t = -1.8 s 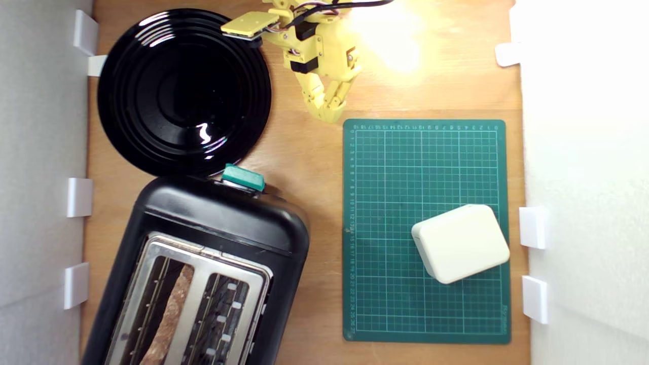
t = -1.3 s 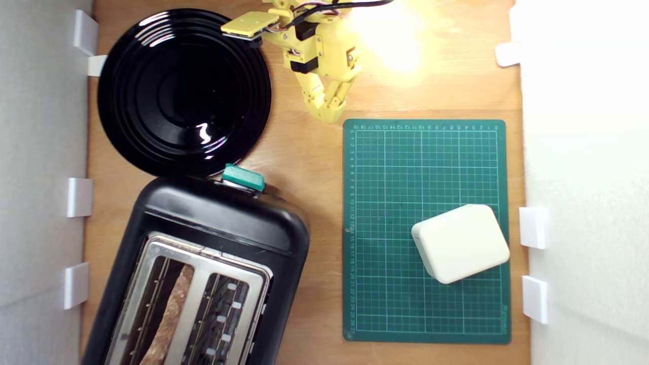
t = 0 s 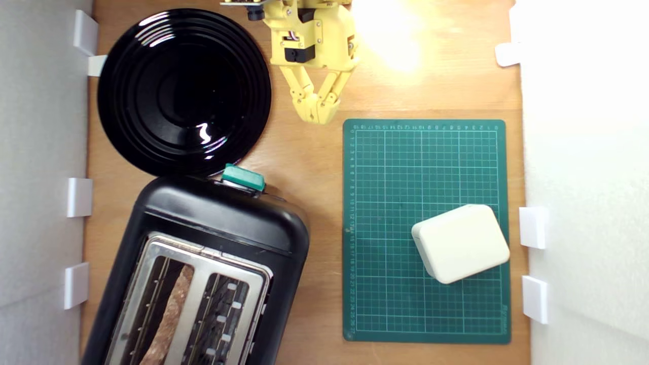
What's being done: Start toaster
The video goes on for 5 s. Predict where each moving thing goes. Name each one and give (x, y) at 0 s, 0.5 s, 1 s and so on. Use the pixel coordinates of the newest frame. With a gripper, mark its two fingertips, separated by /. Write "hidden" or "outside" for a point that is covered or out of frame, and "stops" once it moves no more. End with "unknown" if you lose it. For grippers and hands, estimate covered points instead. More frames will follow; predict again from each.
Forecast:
yellow gripper: (311, 122)/(320, 123) (291, 135)/(301, 136) (271, 148)/(281, 149) (251, 160)/(261, 162) (233, 168)/(242, 171) (233, 173)/(242, 176) (235, 178)/(244, 181) (237, 181)/(246, 184) (240, 181)/(249, 185) (244, 181)/(253, 185) (247, 182)/(256, 185)

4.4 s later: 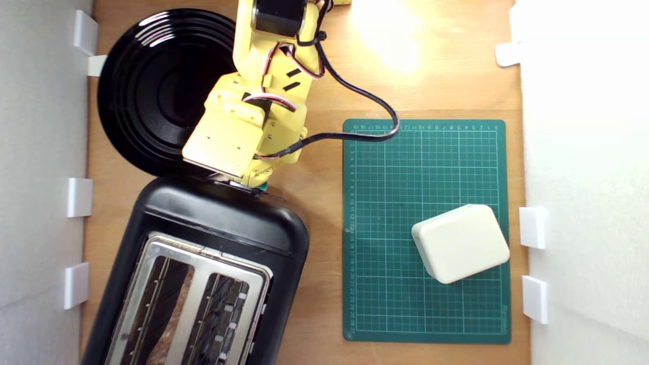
yellow gripper: (243, 181)/(253, 185) (246, 181)/(256, 185) (249, 182)/(259, 186) (250, 184)/(260, 187) (251, 184)/(260, 187) (251, 184)/(260, 187) (253, 184)/(262, 187) (256, 183)/(265, 185) (255, 177)/(264, 179) (259, 160)/(269, 162) (271, 138)/(281, 139)

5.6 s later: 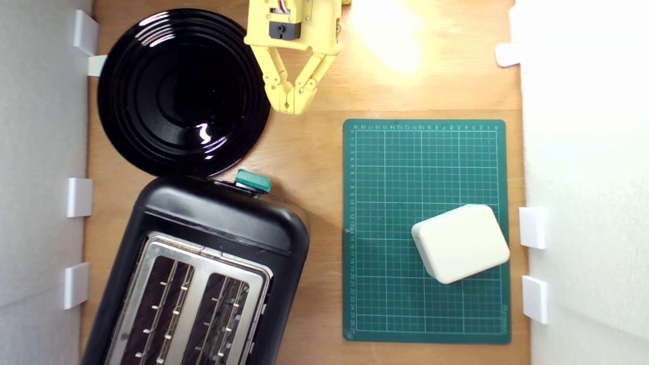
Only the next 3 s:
yellow gripper: (285, 112)/(295, 113) (291, 116)/(300, 117) (296, 120)/(304, 122) (296, 120)/(304, 122) (302, 119)/(310, 121) (329, 117)/(338, 117) (329, 117)/(338, 117)

